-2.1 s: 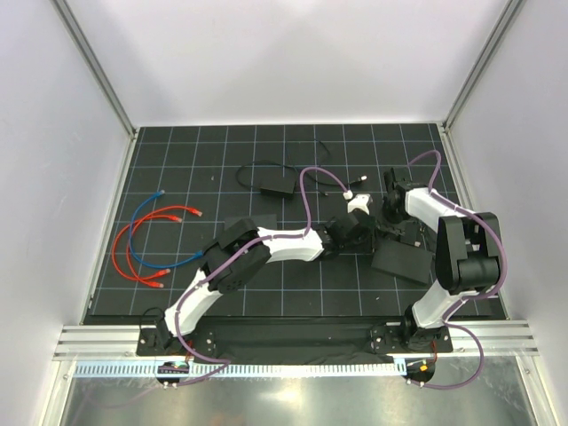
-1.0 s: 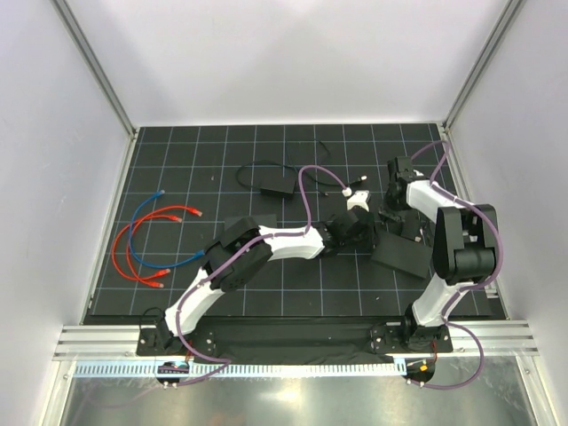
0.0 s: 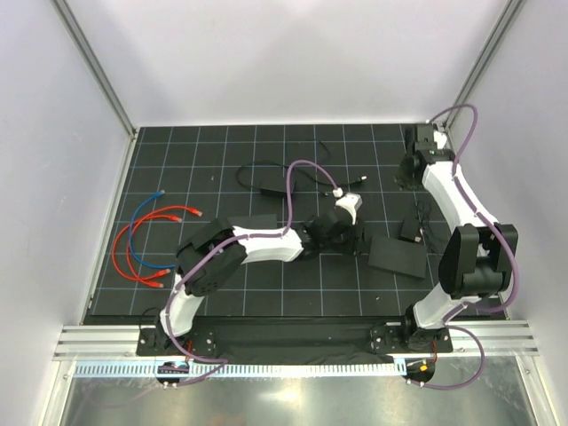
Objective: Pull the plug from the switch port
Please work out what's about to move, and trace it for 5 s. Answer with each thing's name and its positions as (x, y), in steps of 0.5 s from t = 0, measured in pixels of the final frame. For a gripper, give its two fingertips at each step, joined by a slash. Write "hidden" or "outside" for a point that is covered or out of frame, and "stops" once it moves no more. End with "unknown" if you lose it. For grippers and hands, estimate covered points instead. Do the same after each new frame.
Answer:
black power adapter with thin cord: (411, 230) (411, 230) (411, 230) (411, 230) (411, 229) (409, 224) (403, 199) (399, 193) (395, 187) stops
robot's left gripper: (353, 243)/(365, 246) (345, 232)/(356, 235) (349, 234)/(359, 236) (352, 233)/(362, 235) (352, 234)/(362, 236) (353, 232)/(362, 234) (352, 232)/(361, 233) (349, 231)/(358, 232) (348, 232)/(357, 233) (357, 240)/(367, 241) (362, 248)/(373, 250)
robot's right gripper: (402, 184)/(405, 185) (420, 201)/(423, 203) (419, 227)/(422, 228) (411, 227)/(420, 232) (403, 224)/(423, 235) (401, 219)/(414, 225) (395, 180)/(409, 185) (382, 166)/(395, 169) (382, 184)/(404, 189) (415, 210)/(437, 224) (429, 247)/(442, 271)

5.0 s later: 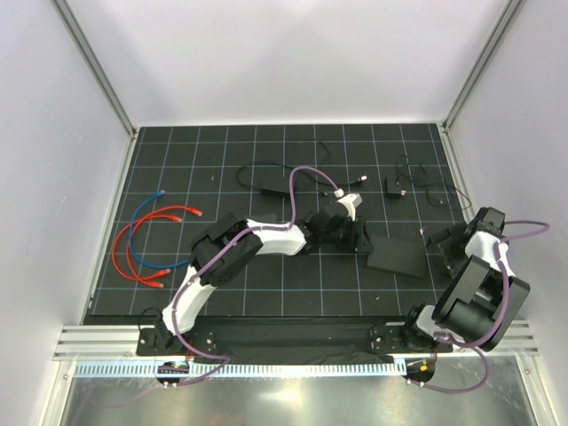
black network switch: (397, 256) (395, 256) (391, 250) (380, 245) stops
robot's left gripper: (362, 248)/(373, 250) (367, 248)/(377, 250) (364, 242)/(374, 243) (363, 224)/(374, 225) (335, 223)/(349, 226) (340, 243)/(353, 245) (349, 238)/(360, 239) (363, 227)/(373, 228) (368, 228)/(378, 228) (367, 232)/(376, 233) (373, 228)/(381, 228)
robot's right gripper: (429, 247)/(442, 271) (414, 243)/(425, 267) (401, 236)/(415, 258) (375, 247)/(389, 268) (383, 221)/(401, 239) (385, 225)/(402, 240) (383, 235)/(398, 248) (370, 245)/(382, 256) (380, 243)/(395, 255) (382, 249)/(397, 261) (372, 254)/(383, 263)

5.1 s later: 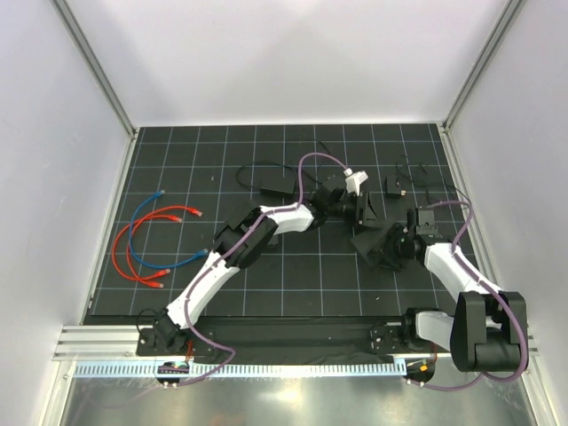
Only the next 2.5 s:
robot's left gripper: (377, 228)/(384, 228) (379, 225)/(387, 226) (379, 222)/(388, 223) (364, 216)/(379, 217) (337, 207)/(354, 211) (305, 209)/(326, 214)
robot's right gripper: (369, 253)/(379, 263) (360, 249)/(369, 259) (357, 245)/(366, 255) (360, 240)/(372, 252) (366, 243)/(381, 254) (365, 230)/(383, 239)

